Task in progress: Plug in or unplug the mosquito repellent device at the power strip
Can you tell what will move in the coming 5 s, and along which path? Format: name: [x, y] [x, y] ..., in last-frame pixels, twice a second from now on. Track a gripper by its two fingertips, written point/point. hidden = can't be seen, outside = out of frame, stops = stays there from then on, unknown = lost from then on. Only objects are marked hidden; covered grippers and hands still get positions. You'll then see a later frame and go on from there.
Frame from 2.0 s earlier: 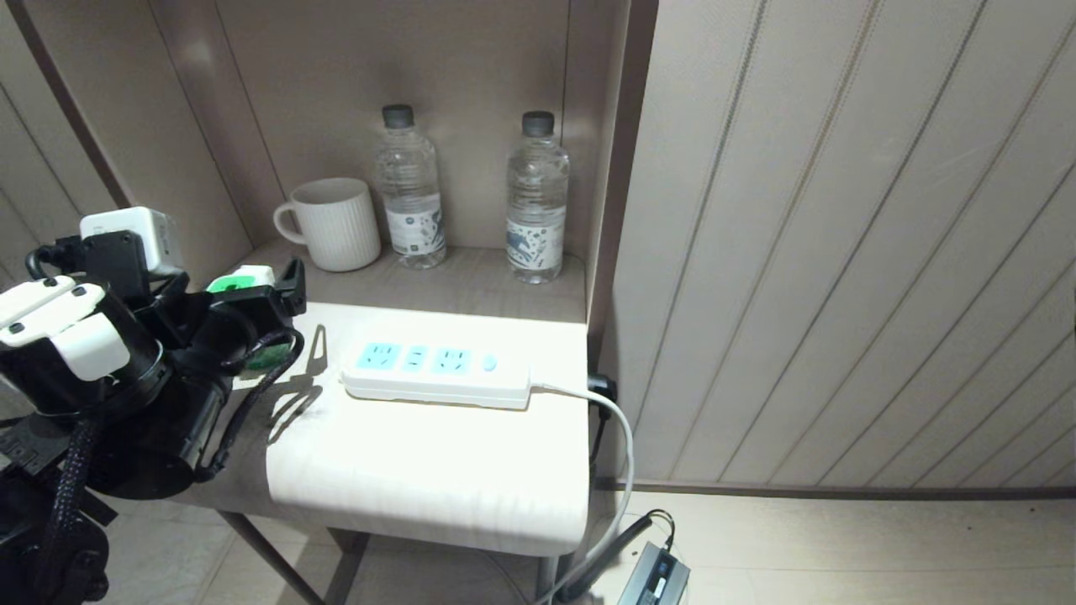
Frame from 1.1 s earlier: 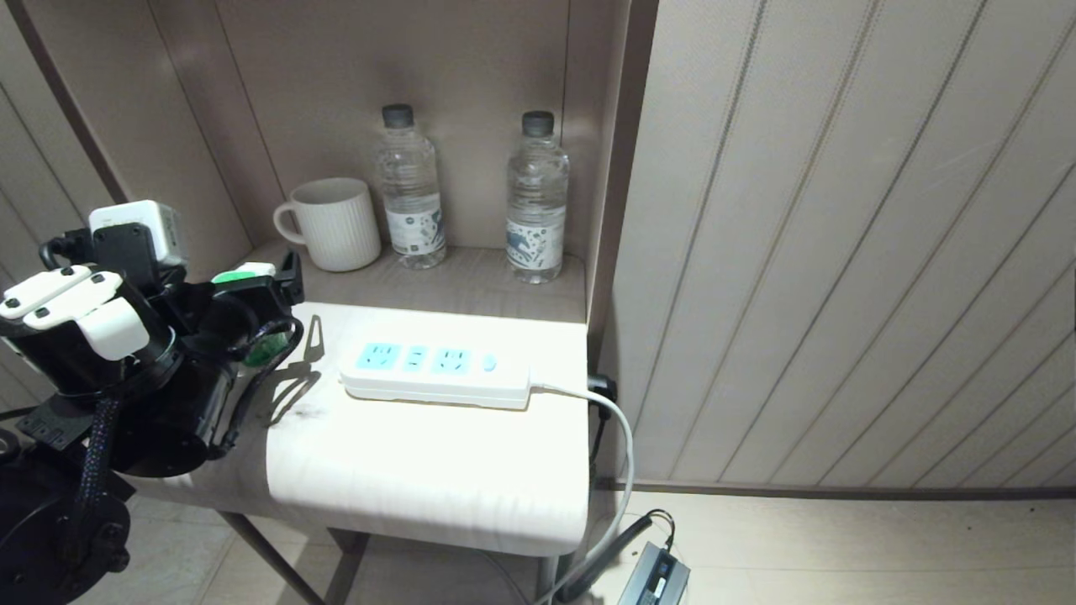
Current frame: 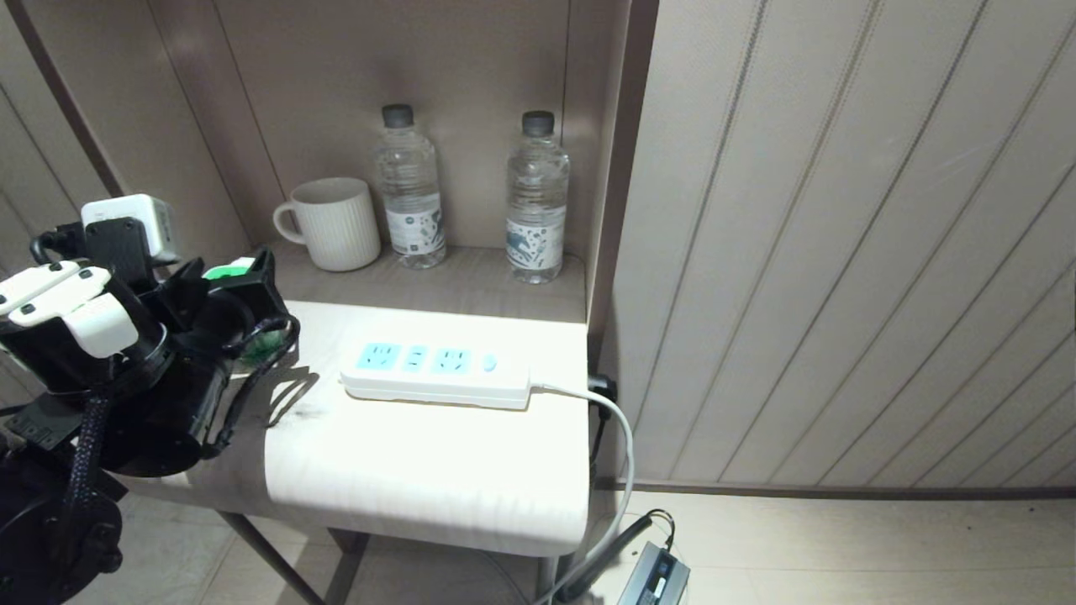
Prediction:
green mosquito repellent device: [247, 313] [122, 269] [6, 239] [9, 248] [71, 303] [167, 339] [184, 346] [174, 361] [191, 388] [229, 422] [261, 441]
white power strip: [435, 371] [435, 371] [435, 371] [435, 371] [435, 371] [435, 371] [436, 373] [438, 383] [444, 412] [452, 455] [457, 481]
robot's left gripper: [212, 269]/[272, 260] [86, 204]/[169, 198] outside/[3, 161] outside/[34, 202] [100, 262]/[182, 250] [196, 299]/[269, 290] [210, 310]/[282, 300] [204, 315]/[276, 304] [216, 354]/[287, 341] [263, 393]/[330, 382] [282, 413]/[348, 403]

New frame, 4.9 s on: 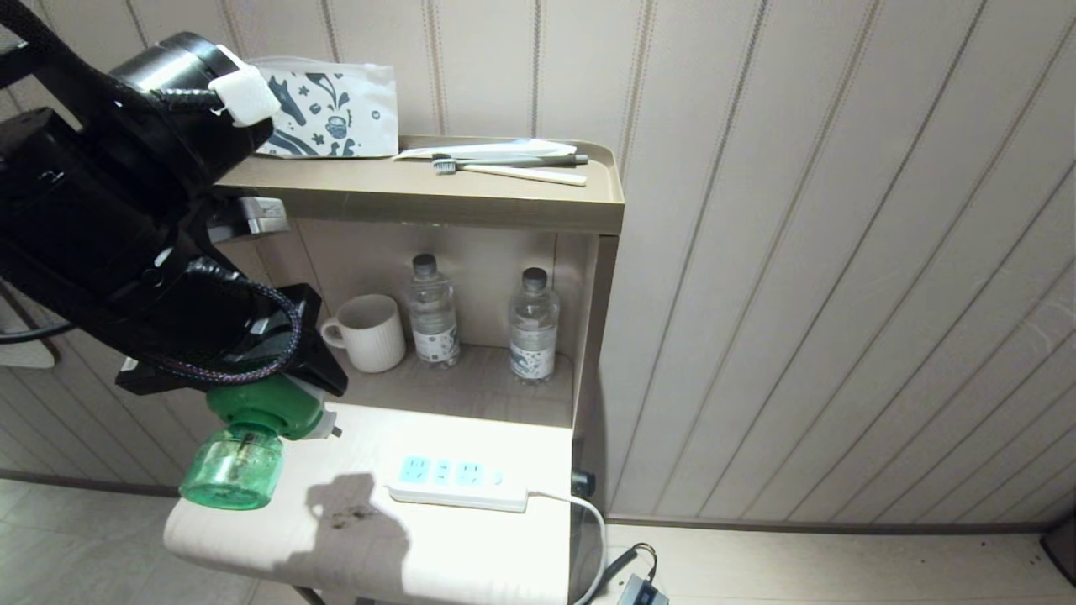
green mosquito repellent device: [254, 435] [312, 461] [353, 464] [384, 458] [390, 463] [389, 467] [384, 462] [385, 462] [390, 463] stops
robot's left gripper: [278, 407]/[344, 397] [329, 436]/[388, 432] [360, 444]/[416, 448] [382, 437]/[432, 440] [402, 442]/[448, 443] [390, 444]/[436, 447] [381, 438]/[426, 441] [382, 439]/[427, 443] [387, 441]/[432, 445] [390, 439]/[433, 444] [396, 439]/[439, 445]

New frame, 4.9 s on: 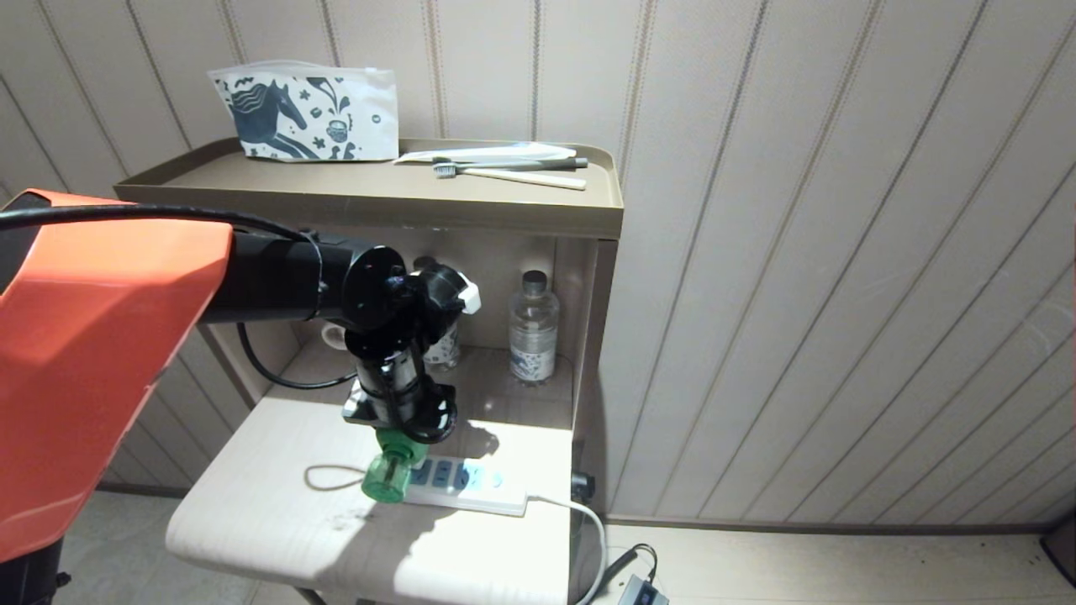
robot's left gripper: [396, 439]/[439, 445] [406, 440]/[449, 446] [408, 447]/[451, 454] [415, 460]/[457, 469] [410, 459]/[452, 468] [410, 457]/[451, 465] [407, 460]/[447, 468] [403, 464]/[443, 470] [403, 465]/[443, 472] [396, 467]/[437, 473] [394, 474]/[435, 480]

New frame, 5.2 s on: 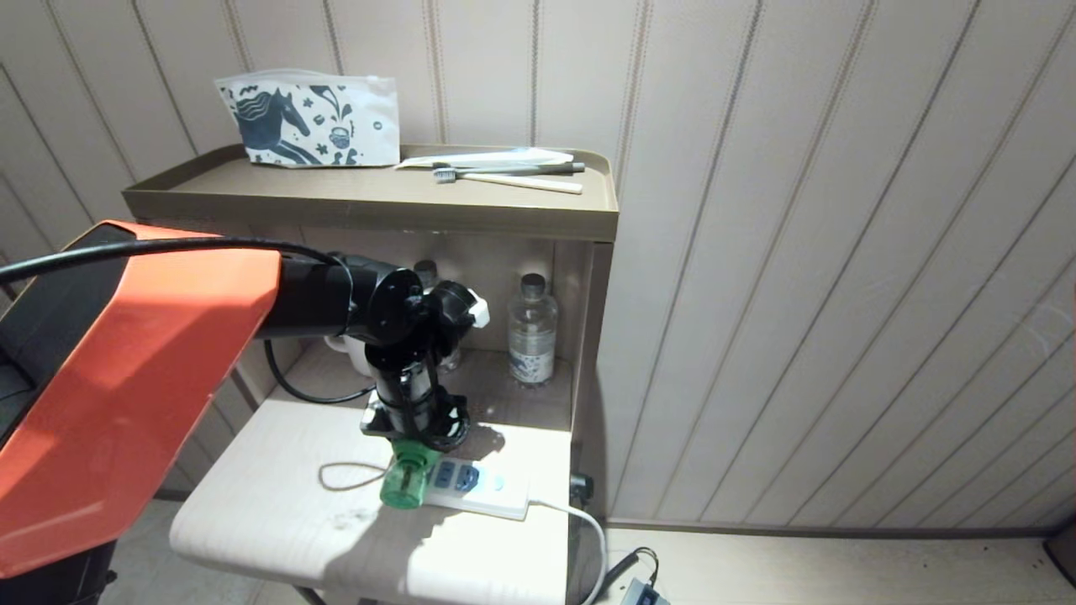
robot's left gripper: [394, 477]/[434, 483] [394, 477]/[435, 482] [388, 460]/[448, 465] [372, 455]/[445, 460] [368, 455]/[446, 461] [367, 449]/[447, 454] [360, 421]/[446, 425] [345, 404]/[429, 412] [267, 422]/[271, 422] [55, 544]/[58, 544] outside

